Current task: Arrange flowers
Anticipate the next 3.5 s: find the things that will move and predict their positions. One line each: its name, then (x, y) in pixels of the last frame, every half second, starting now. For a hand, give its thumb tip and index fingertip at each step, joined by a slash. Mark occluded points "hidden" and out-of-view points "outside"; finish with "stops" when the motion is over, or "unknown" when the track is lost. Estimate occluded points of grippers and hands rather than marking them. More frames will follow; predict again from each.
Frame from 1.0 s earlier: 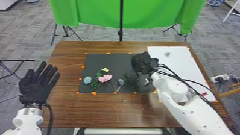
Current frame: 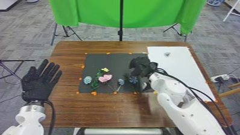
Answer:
small pale blue flower: (167, 54) hidden hidden hidden hidden hidden hidden (143, 82)
left robot hand: (33, 67)/(46, 60) (36, 67)/(48, 60) (36, 67)/(49, 59) (37, 67)/(50, 59) (37, 66)/(50, 59) (36, 66)/(50, 59) (33, 67)/(46, 59) (23, 66)/(40, 58)
right robot hand: (132, 74)/(130, 67) (159, 58)/(158, 50) (161, 59)/(159, 53) (156, 65)/(154, 61) (150, 71)/(149, 69) (141, 81)/(140, 77) (145, 74)/(145, 67) (169, 50)/(165, 36)

